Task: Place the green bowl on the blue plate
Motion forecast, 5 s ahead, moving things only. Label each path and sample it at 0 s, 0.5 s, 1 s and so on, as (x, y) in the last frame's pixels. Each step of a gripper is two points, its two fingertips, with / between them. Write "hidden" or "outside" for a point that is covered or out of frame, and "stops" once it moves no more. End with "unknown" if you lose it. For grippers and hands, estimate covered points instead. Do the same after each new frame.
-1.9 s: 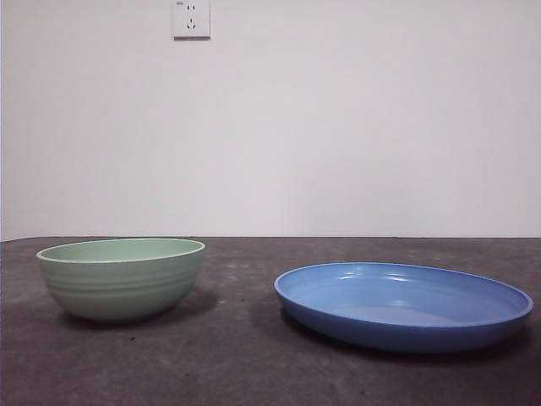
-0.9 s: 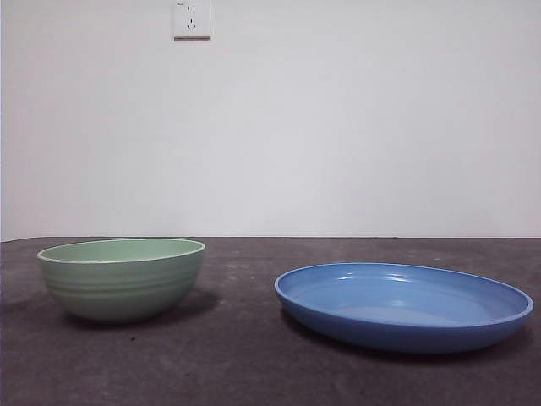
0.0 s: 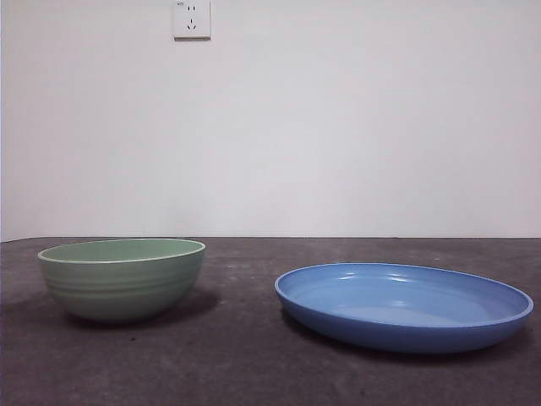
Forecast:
green bowl: (121, 278) (121, 278) (121, 278) (121, 278) (121, 278) (121, 278) (119, 278) (119, 270) (189, 200) (312, 179) (389, 229)
left gripper: outside outside outside (0, 142)/(44, 92) (5, 199)/(91, 168) (17, 259)/(106, 238) (40, 276)/(88, 266) (54, 262)/(68, 260) (123, 195)/(134, 191) (242, 179)/(251, 175) (315, 225)/(323, 222)

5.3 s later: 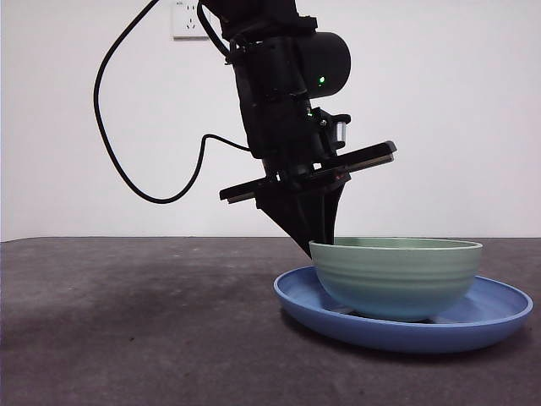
left gripper: (320, 266)/(328, 263) (310, 246)/(336, 239) (274, 158)/(340, 137) outside outside outside outside outside outside outside outside
right gripper: outside outside outside outside outside outside outside (495, 83)/(539, 117) (488, 193)/(536, 226) (469, 257)/(511, 283) (472, 283)/(493, 290)

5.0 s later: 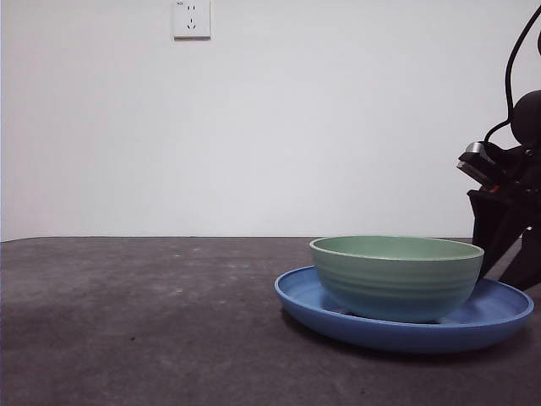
green bowl: (396, 277) (395, 276) (322, 253) (240, 235) (238, 274) stops
blue plate: (403, 307) (402, 305) (326, 282) (242, 263) (238, 304) stops
right gripper: (473, 284)/(492, 290) (480, 298)/(488, 298) (413, 275)/(420, 275) (335, 251)/(344, 252) (333, 261)/(357, 271) (388, 121)/(435, 159) (526, 36)/(539, 80) outside outside outside outside

